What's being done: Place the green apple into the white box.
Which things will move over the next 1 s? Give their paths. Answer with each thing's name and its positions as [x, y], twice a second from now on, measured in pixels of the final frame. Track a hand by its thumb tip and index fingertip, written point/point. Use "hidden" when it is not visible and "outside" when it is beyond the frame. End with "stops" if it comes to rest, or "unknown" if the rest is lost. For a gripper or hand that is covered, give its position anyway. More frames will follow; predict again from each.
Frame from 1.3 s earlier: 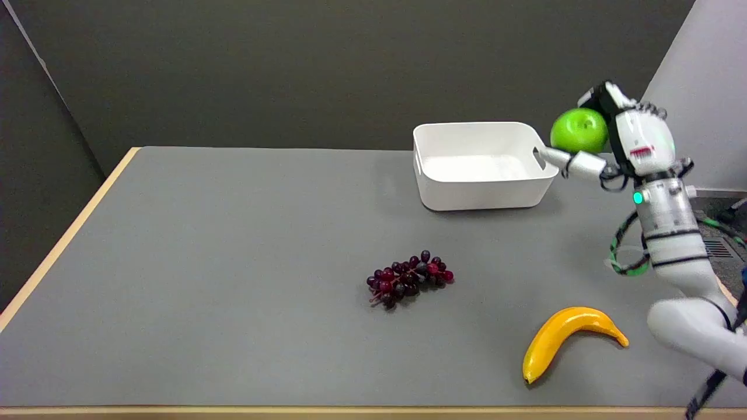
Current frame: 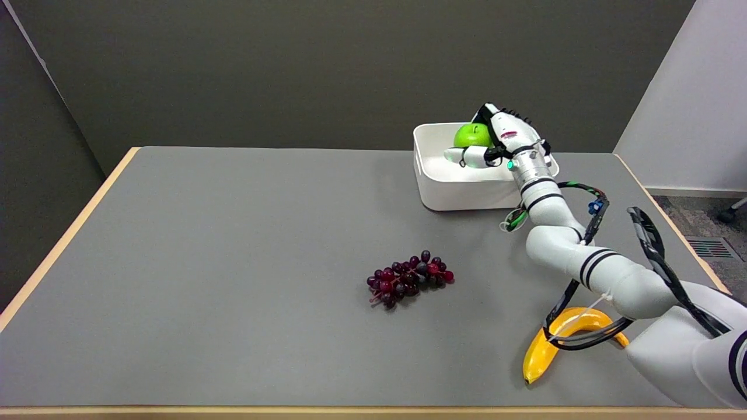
green apple: [473, 140] [469, 176] [483, 181]
white robot hand: [446, 153]/[473, 121] [455, 142]/[488, 105] [463, 131]/[504, 82]

